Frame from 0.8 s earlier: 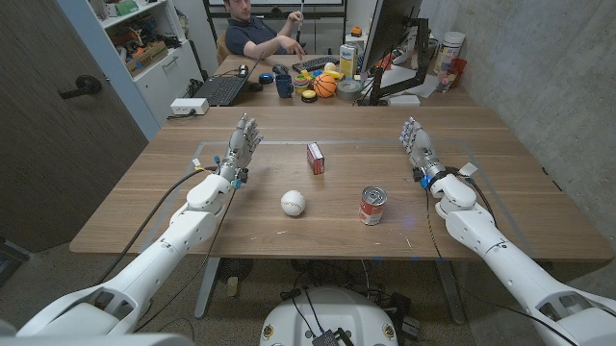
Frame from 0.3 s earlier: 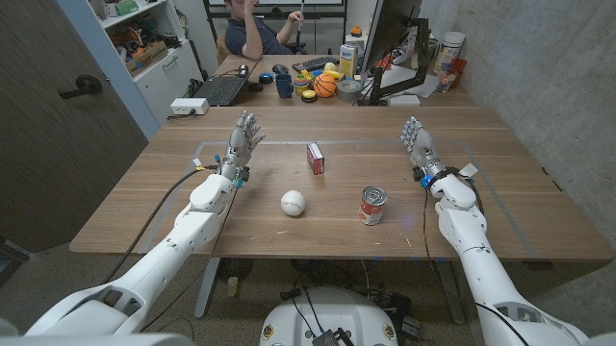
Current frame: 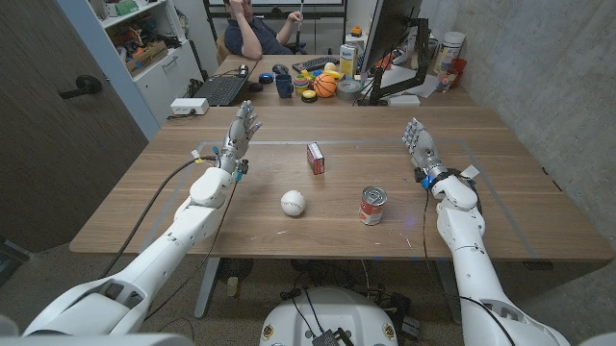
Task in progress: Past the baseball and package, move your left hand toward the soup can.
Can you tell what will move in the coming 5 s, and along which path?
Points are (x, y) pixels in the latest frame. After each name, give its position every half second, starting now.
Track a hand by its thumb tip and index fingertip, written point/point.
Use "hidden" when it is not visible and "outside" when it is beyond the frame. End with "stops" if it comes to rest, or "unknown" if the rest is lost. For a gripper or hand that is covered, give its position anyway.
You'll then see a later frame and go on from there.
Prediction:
left robot hand: (244, 103)/(249, 102) (256, 86)/(260, 79) (294, 75)/(297, 62) (328, 77)/(331, 59) (357, 89)/(364, 65) (377, 110)/(392, 82) (393, 137)/(413, 108) (399, 162)/(424, 133) (402, 183)/(430, 159) (395, 202)/(425, 183) (382, 209)/(416, 195)

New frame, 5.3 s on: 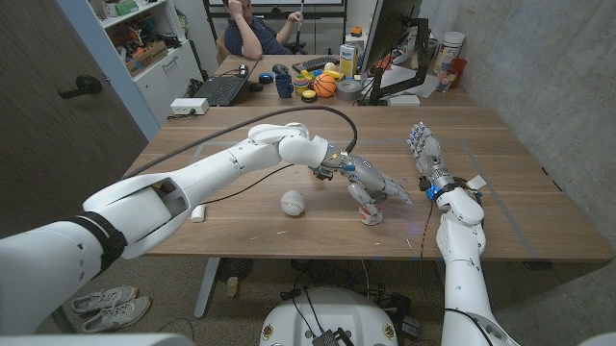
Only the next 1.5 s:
human hand on the left: (241, 5)/(238, 1) (262, 24)/(263, 22) (284, 43)/(289, 44) (297, 54)/(304, 57)

